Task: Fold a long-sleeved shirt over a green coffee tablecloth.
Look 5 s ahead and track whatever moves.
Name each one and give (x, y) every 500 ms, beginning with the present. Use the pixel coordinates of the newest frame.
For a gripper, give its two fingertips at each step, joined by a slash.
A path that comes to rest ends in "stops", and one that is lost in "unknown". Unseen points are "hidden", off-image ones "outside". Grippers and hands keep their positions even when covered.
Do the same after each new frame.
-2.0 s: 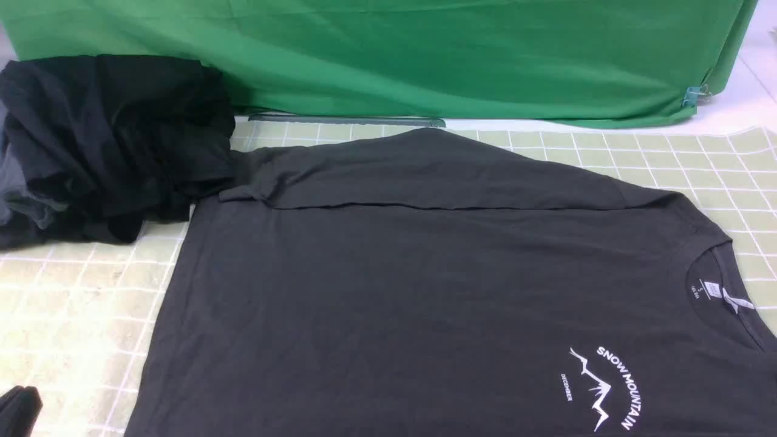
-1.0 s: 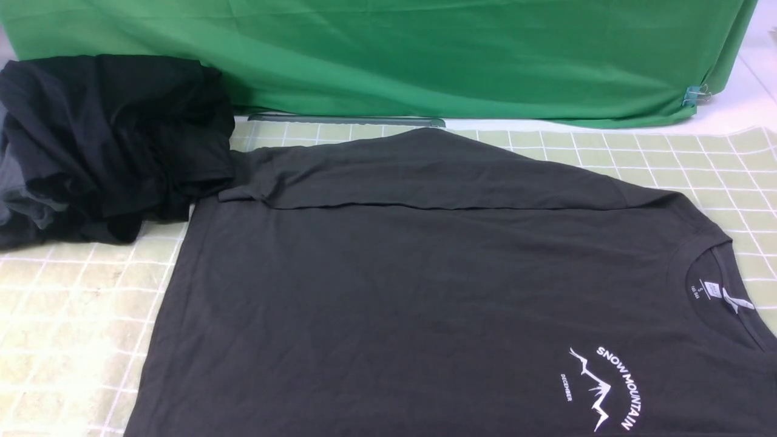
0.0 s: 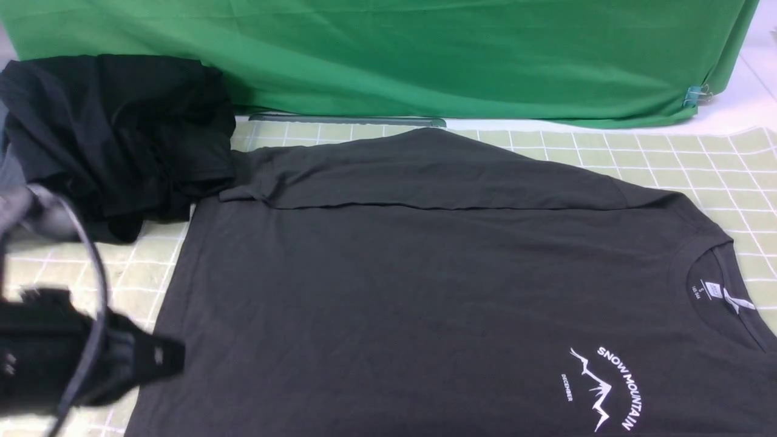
robot's left gripper: (173, 350)/(174, 350) outside outside outside outside (189, 293)/(191, 294) (188, 218)/(190, 218) (183, 202)/(185, 202) (196, 213)/(197, 213) (213, 227)/(215, 227) (214, 241)/(216, 242)
robot's right gripper: outside outside (730, 364)/(731, 364) (722, 365)/(722, 365) (712, 352)/(712, 352) (702, 359)/(702, 359) (683, 429)/(687, 426) outside/(565, 429) outside/(516, 413) outside outside

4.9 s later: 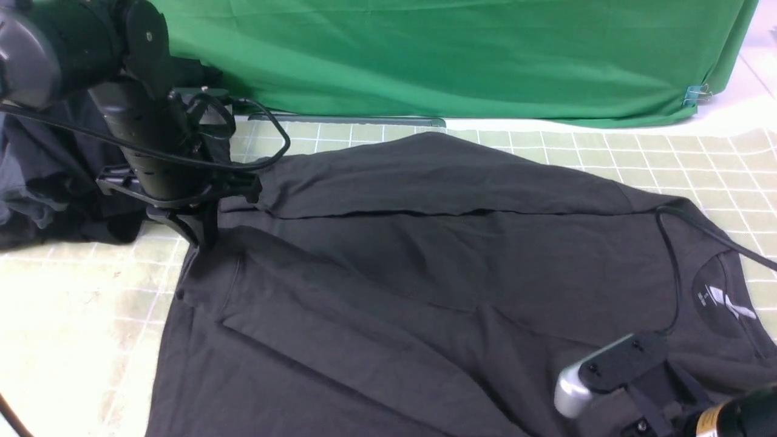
robot's left gripper: (214, 241)/(216, 241) (201, 250)/(203, 250) (213, 249)/(215, 249) (218, 254)/(220, 254) (233, 256)/(235, 256) (230, 252)/(237, 252) (201, 215)/(254, 216) (227, 208)/(267, 200) (253, 203)/(258, 202) (244, 173)/(249, 172) (226, 211)/(231, 210)
robot's right gripper: outside outside (615, 417)/(659, 402) (622, 436)/(627, 434) outside outside (692, 420)/(735, 405) (706, 404)/(750, 390) (705, 404)/(750, 390) (703, 399)/(747, 385) (696, 386)/(739, 372)

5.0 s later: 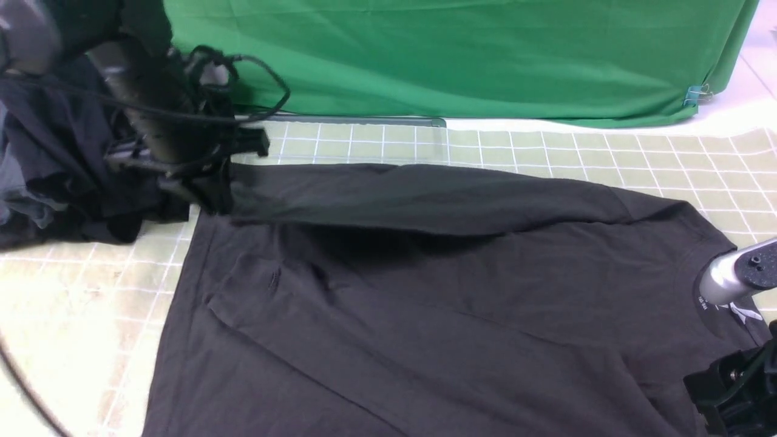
dark grey long-sleeved shirt: (444, 308) (437, 314) (435, 317) (435, 317) (435, 317) (435, 317) (435, 317) (435, 317) (434, 319) (436, 328) (432, 313)
robot's left gripper: (226, 211)/(231, 210) (178, 290)/(183, 289) (178, 335)/(188, 334) (107, 418)/(172, 410) outside outside outside outside outside outside (113, 273)/(116, 273)
robot's right gripper: (696, 386)/(739, 372) (692, 379)/(735, 365) (691, 377)/(735, 364) (691, 377)/(735, 365) (684, 361)/(727, 350) (682, 358)/(726, 347) (681, 357)/(725, 346) outside outside outside (614, 313)/(617, 310)

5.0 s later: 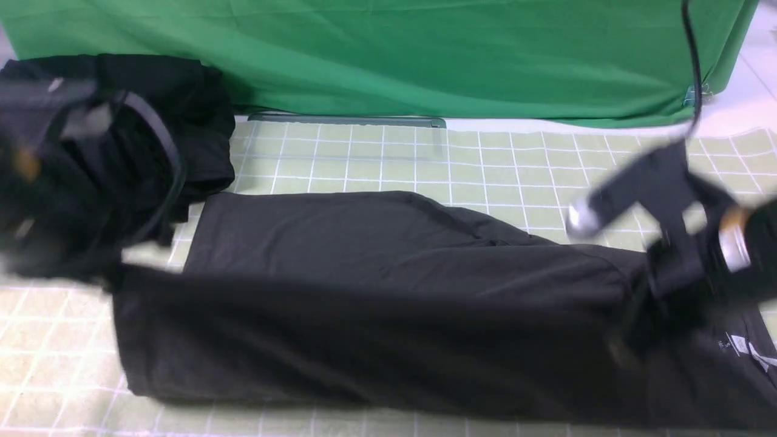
dark grey long-sleeved shirt: (432, 313) (423, 279) (421, 268) (422, 269) stops
robot's left gripper: (113, 273)/(116, 273) (182, 170)/(184, 170) (191, 169)/(199, 168) (176, 111)/(201, 110) (252, 258)/(253, 259) (235, 303)/(235, 303) (234, 306)/(235, 307) (233, 311)/(233, 311) (222, 266)/(222, 266) (212, 294)/(213, 294) (182, 329)/(182, 329)
robot's right gripper: (614, 313)/(617, 310) (530, 209)/(533, 207) (485, 195)/(502, 186) (544, 137)/(556, 130) (704, 259)/(725, 257) (672, 280)/(702, 277) (690, 258)/(692, 258) (688, 235)/(699, 234) (753, 202)/(756, 202) (768, 294)/outside (724, 289)/(765, 298)

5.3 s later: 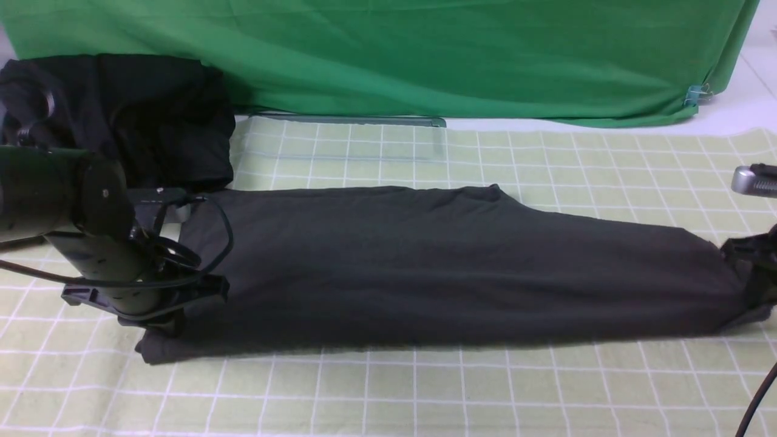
dark grey long-sleeved shirt: (427, 271) (432, 276) (432, 276) (432, 276) (458, 276) (458, 268) (386, 268) (375, 271) (364, 275) stops
robot's left gripper: (182, 330)/(183, 330) (179, 328)/(179, 328) (208, 302)/(208, 302) (230, 332)/(230, 332) (193, 320)/(193, 320) (98, 296)/(99, 296) (128, 286)/(128, 286) (130, 281)/(131, 281) (164, 255)/(165, 254) (218, 265)/(253, 258) (251, 276)/(264, 274)
robot's right gripper: (750, 307)/(755, 308) (772, 314)/outside (742, 270)/outside (712, 295)/(754, 303) outside (641, 149)/(645, 149) (320, 177)/(324, 178) (225, 243)/(243, 246) (369, 145)/(389, 140) (509, 177)/(510, 177) (511, 174)/(513, 173)

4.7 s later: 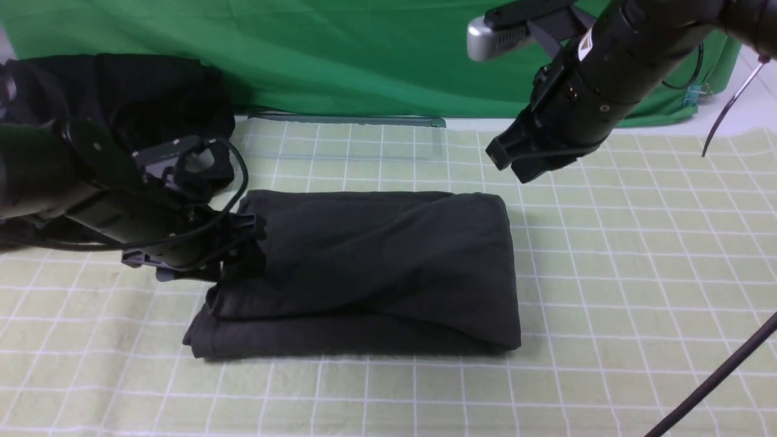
robot's left gripper: (227, 273)/(264, 265) (257, 269)/(258, 268) (228, 243)/(230, 243) (215, 246)/(231, 247) (234, 226)/(258, 225) (253, 318)/(253, 318) (196, 299)/(196, 299) (219, 267)/(219, 267) (237, 311)/(238, 311) (193, 250)/(193, 250) outside
robot's right gripper: (511, 173)/(512, 172) (510, 174)/(514, 173) (515, 184)/(520, 182) (515, 186)/(521, 183) (497, 205)/(503, 202) (437, 307)/(437, 306) (466, 337)/(466, 337) (464, 328)/(464, 328) (485, 311)/(486, 311) (563, 157)/(563, 157) outside

